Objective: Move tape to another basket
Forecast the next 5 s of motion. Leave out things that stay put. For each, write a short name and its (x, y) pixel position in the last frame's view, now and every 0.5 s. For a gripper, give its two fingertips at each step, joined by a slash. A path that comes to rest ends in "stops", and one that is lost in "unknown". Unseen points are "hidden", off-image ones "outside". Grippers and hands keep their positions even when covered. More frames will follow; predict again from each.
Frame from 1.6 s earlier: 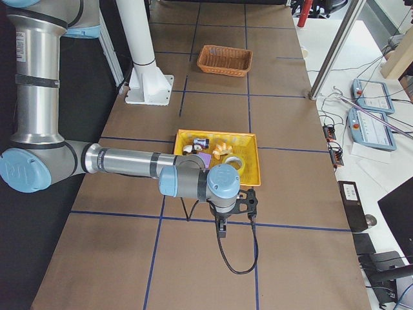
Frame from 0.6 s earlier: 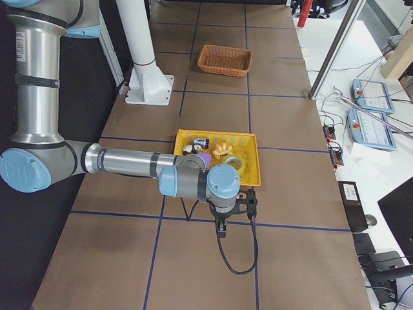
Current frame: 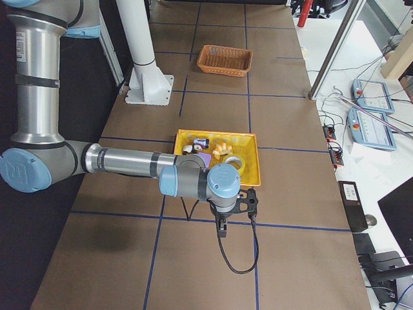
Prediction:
robot's right gripper: (222, 206)/(222, 230) (223, 205)/(223, 229) (224, 204)/(224, 228) (235, 192)/(238, 216) (239, 167)/(240, 188) (237, 154)/(236, 172) (237, 158)/(236, 175) (238, 160)/(238, 177) (235, 161)/(235, 178) (233, 162)/(233, 179) (232, 164)/(232, 180)

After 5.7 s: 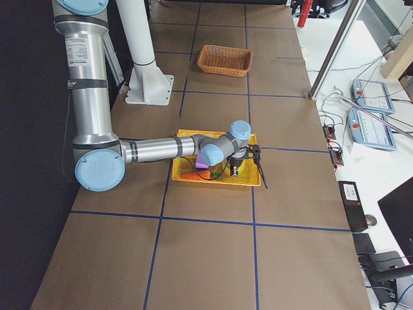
yellow tape roll: (234, 164) (239, 156) (244, 142) (248, 113) (243, 88) (237, 63) (225, 51) (213, 42) (201, 32) (197, 30) (194, 28)
robot's left gripper: outside outside outside outside outside/(241, 0) (240, 10)/(241, 9) (239, 14)/(243, 10) (234, 17)/(240, 7) (219, 15)/(227, 3) (214, 13)/outside (205, 19)/(216, 6)
robot's right gripper: (232, 169)/(232, 176) (235, 166)/(236, 170) (242, 148)/(242, 152) (247, 114)/(246, 117) (242, 85)/(242, 89) (235, 71)/(234, 74) (226, 57)/(225, 61) (215, 46)/(214, 49) (199, 40)/(198, 43) (195, 37)/(194, 40) (193, 36)/(192, 39)

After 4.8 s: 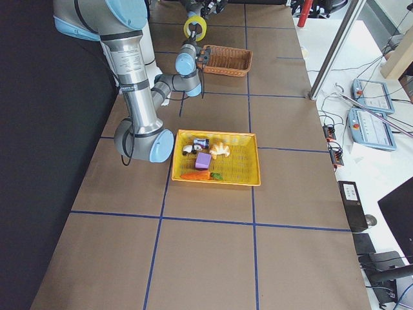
yellow tape roll: (195, 28) (194, 28) (192, 28) (192, 28) (192, 28) (192, 28) (193, 27) (194, 25) (198, 23) (208, 25) (216, 32)
robot's left gripper: (208, 17)/(219, 3) (202, 21)/(213, 8) (198, 22)/(209, 9) (196, 24)/(207, 12) (195, 25)/(207, 12) (195, 25)/(206, 13) (198, 24)/(202, 20) (198, 23)/(201, 20) (204, 18)/(207, 15) (213, 23)/(215, 20) (222, 30)/(224, 28)
robot's right gripper: (194, 36)/(193, 39) (192, 36)/(191, 39) (191, 36)/(190, 39) (191, 36)/(190, 39) (191, 36)/(190, 39) (191, 36)/(190, 39) (191, 33)/(189, 41) (192, 30)/(188, 46) (194, 34)/(190, 50) (210, 47)/(209, 65) (237, 72)/(237, 90)

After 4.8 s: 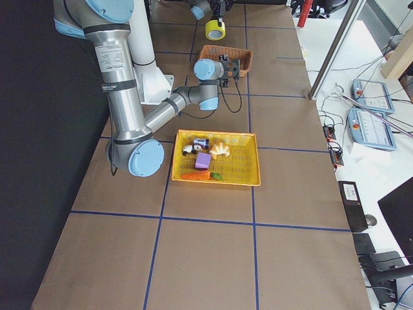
yellow tape roll: (215, 30) (219, 36) (221, 44) (220, 54) (222, 59) (227, 60) stops
robot's left gripper: (220, 28)/(221, 26) (224, 35)/(225, 34) (223, 45)/(224, 46) (220, 60)/(220, 62) (225, 62)/(224, 63) (228, 59)/(227, 62) (231, 46)/(229, 53) (238, 25)/(234, 32) (237, 8)/(234, 14) outside/(233, 5) outside/(232, 2)
robot's right gripper: (229, 63)/(229, 81) (243, 90)/(244, 105) (241, 106)/(245, 120) (242, 120)/(246, 134) (246, 127)/(251, 143) (245, 131)/(250, 148) (244, 144)/(251, 161) (230, 172)/(237, 193) (224, 187)/(228, 209) (218, 199)/(220, 221) (216, 196)/(216, 219)

